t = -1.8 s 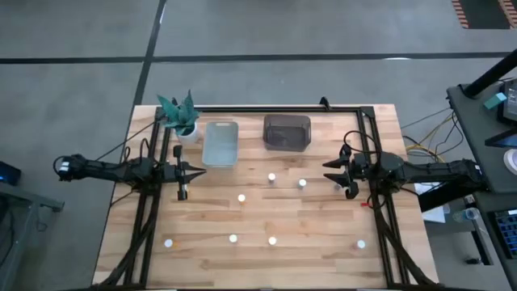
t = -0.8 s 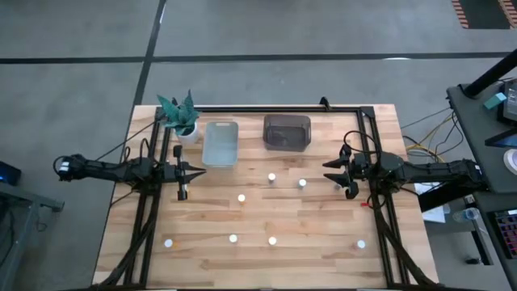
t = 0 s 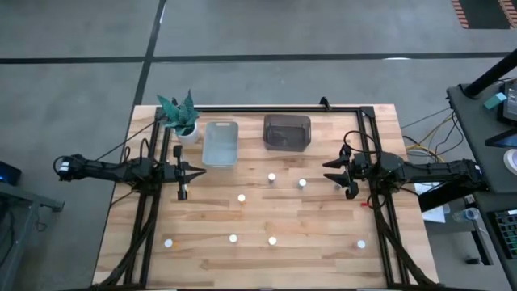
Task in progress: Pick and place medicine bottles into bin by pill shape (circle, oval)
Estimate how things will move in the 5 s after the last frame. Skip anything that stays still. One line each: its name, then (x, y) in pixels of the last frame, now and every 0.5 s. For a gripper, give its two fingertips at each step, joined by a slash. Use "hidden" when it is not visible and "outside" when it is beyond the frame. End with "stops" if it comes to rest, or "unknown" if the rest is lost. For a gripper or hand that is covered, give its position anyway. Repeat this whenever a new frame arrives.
robot's left gripper: (207, 173)/(207, 173) (207, 173)/(207, 173) (207, 173)/(207, 173) (203, 166)/(203, 167) (194, 152)/(194, 152) (186, 137)/(186, 138) (186, 137)/(186, 137) stops
robot's right gripper: (321, 176)/(320, 168) (321, 176)/(320, 168) (321, 173)/(321, 164) (321, 164)/(322, 157) (324, 152)/(327, 146) (320, 141)/(323, 134) (299, 145)/(303, 137) (281, 162)/(283, 153) (274, 170)/(276, 161) (271, 180)/(273, 168) (269, 180)/(271, 170)

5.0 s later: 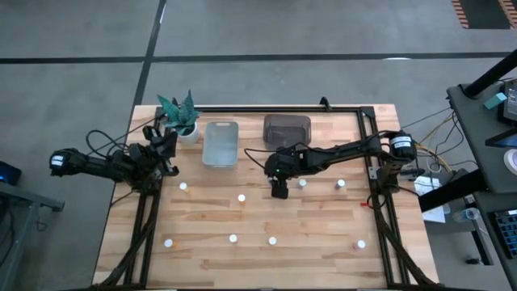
white-capped purple bottle: (271, 179) (271, 179) (274, 151) (277, 128) stops
robot's left gripper: (183, 135)/(183, 135) (183, 135)/(183, 135) (182, 135)/(182, 135) (182, 135)/(182, 135) (182, 135)/(182, 135) (182, 135)/(182, 135) (182, 135)/(183, 135) (192, 142)/(192, 143) (232, 149)/(232, 149) (245, 169)/(245, 170) (241, 198)/(241, 198)
robot's right gripper: (269, 180)/(271, 170) (270, 178)/(271, 173) (269, 151)/(271, 146) (276, 124)/(279, 119) (278, 124)/(281, 119) (279, 124)/(283, 116) (281, 140)/(284, 132) (289, 164)/(290, 158) (298, 165)/(298, 161) (303, 162)/(303, 159) (303, 163)/(303, 160)

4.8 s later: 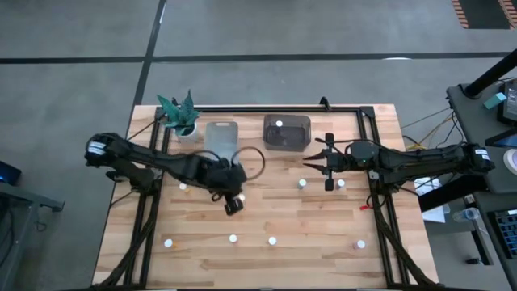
robot's left gripper: (241, 192)/(241, 192) (240, 199)/(241, 199) (241, 191)/(243, 202) (242, 193)/(243, 202) (242, 191)/(243, 197) (232, 141)/(234, 146) (221, 127)/(225, 131) stops

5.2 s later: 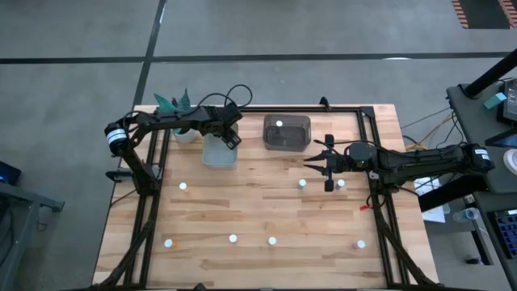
white-capped green bottle: (302, 184) (302, 184) (302, 184) (302, 184) (302, 184) (302, 184) (300, 184) (295, 177) (290, 148) (295, 128) (296, 126)
robot's left gripper: (224, 127)/(229, 133) (225, 122)/(231, 130) (242, 134)/(246, 145) (245, 146)/(248, 161) (241, 144)/(244, 159) stops
robot's right gripper: (303, 164)/(304, 161) (304, 165)/(304, 162) (310, 183)/(310, 179) (309, 185)/(309, 181) (305, 188)/(307, 176) (300, 188)/(301, 177) (299, 187)/(300, 180) (292, 181)/(293, 175) (285, 143)/(286, 138) (292, 127)/(294, 123) (294, 127)/(296, 122)

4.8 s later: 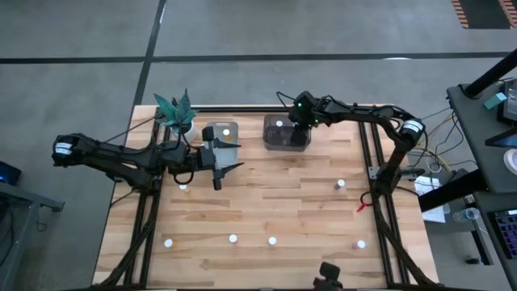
robot's left gripper: (241, 146)/(243, 160) (241, 146)/(243, 160) (241, 146)/(243, 160) (242, 149)/(245, 163) (251, 180)/(252, 194) (223, 219)/(224, 232) (226, 235)/(228, 248) (234, 233)/(237, 244) (236, 235)/(237, 241) (238, 191)/(239, 198) (226, 139)/(229, 144)
robot's right gripper: (294, 126)/(296, 122) (294, 127)/(297, 121) (296, 124)/(300, 116) (299, 150)/(302, 140) (300, 167)/(300, 156) stops

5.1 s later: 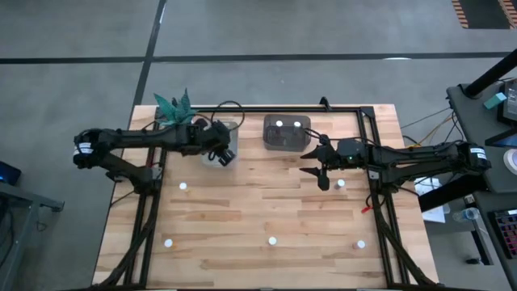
robot's left gripper: (221, 137)/(225, 141) (223, 136)/(227, 140) (225, 141)/(228, 144) (225, 141)/(229, 145) (223, 140)/(229, 146) (222, 131)/(228, 137) (236, 119)/(242, 127) (237, 120)/(242, 128) (237, 120)/(242, 128) (238, 122)/(243, 130) (241, 135)/(245, 144)
robot's right gripper: (300, 168)/(300, 157) (299, 168)/(299, 158) (296, 169)/(297, 159) (296, 169)/(297, 159) (296, 169)/(297, 159) (306, 172)/(309, 163) (329, 178)/(336, 172) (338, 182)/(346, 177) (337, 186)/(344, 179) (337, 184)/(341, 181) (336, 183)/(340, 179)

